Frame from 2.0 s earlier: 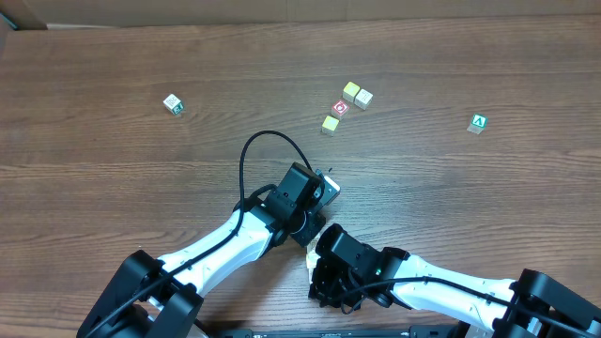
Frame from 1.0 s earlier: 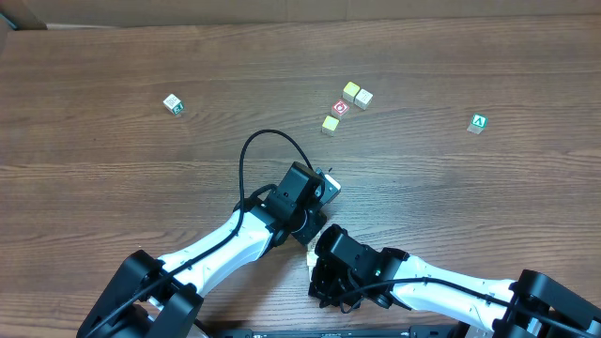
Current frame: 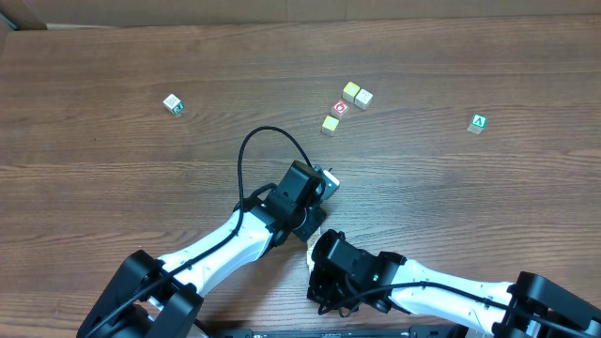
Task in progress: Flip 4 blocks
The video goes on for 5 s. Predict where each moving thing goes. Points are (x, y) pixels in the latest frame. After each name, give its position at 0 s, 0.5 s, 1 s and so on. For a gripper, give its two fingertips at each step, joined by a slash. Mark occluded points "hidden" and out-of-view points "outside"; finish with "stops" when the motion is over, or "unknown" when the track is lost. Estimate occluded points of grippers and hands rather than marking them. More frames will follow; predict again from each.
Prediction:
robot's left gripper: (312, 208)/(312, 209) (305, 206)/(305, 206) (266, 186)/(266, 186) (271, 219)/(271, 219) (292, 255)/(292, 255) (290, 262)/(291, 262) (297, 260)/(297, 260) (299, 260)/(300, 260) (301, 260)/(301, 260) (303, 260)/(303, 260) (298, 263)/(298, 263)
robot's right gripper: (310, 296)/(310, 296) (292, 302)/(292, 302) (308, 287)/(308, 287) (350, 271)/(350, 271) (338, 277)/(338, 277) stops

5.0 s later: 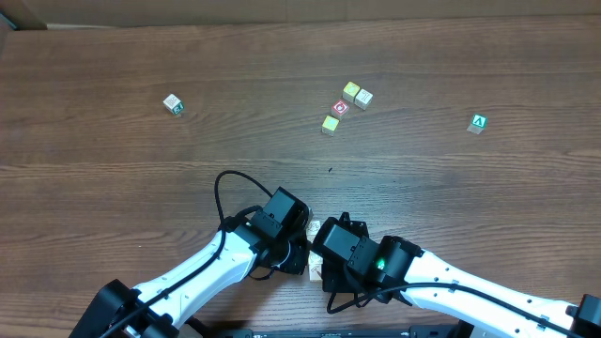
robot's left gripper: (299, 262)/(300, 262) (271, 222)/(271, 222) (208, 222)/(208, 222) (113, 233)/(113, 233) outside/(12, 240) outside/(1, 235) stops
robot's right gripper: (335, 277)/(335, 277) (336, 275)/(336, 275) (369, 199)/(370, 200) (429, 114)/(489, 138) (440, 118)/(504, 144) (439, 117)/(503, 143) (439, 118)/(502, 143) (438, 117)/(502, 143) (442, 116)/(506, 142) (486, 112)/(545, 116) (441, 181)/(487, 173)

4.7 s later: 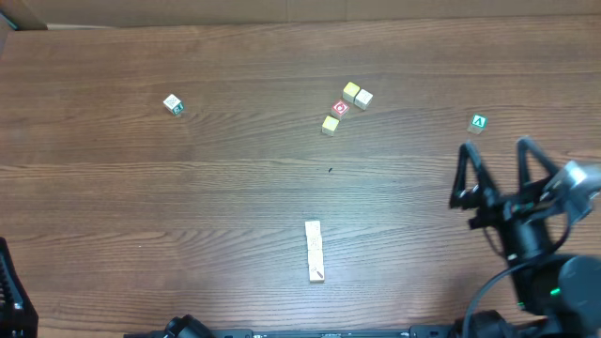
robot's left gripper: outside/(1, 235) outside/(1, 235) outside/(1, 235) outside/(1, 235) outside/(1, 235) outside/(1, 235) outside outside (18, 242)/(90, 205) (140, 189)/(192, 184) (161, 183)/(208, 186)
robot's right gripper: (462, 149)/(515, 144) (434, 188)/(478, 180) (435, 191)/(480, 188) stops

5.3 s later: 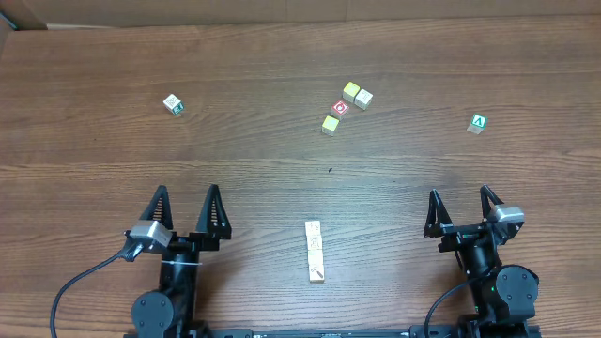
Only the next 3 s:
robot's left gripper: (166, 186)/(211, 187) (179, 201)/(222, 196) stops

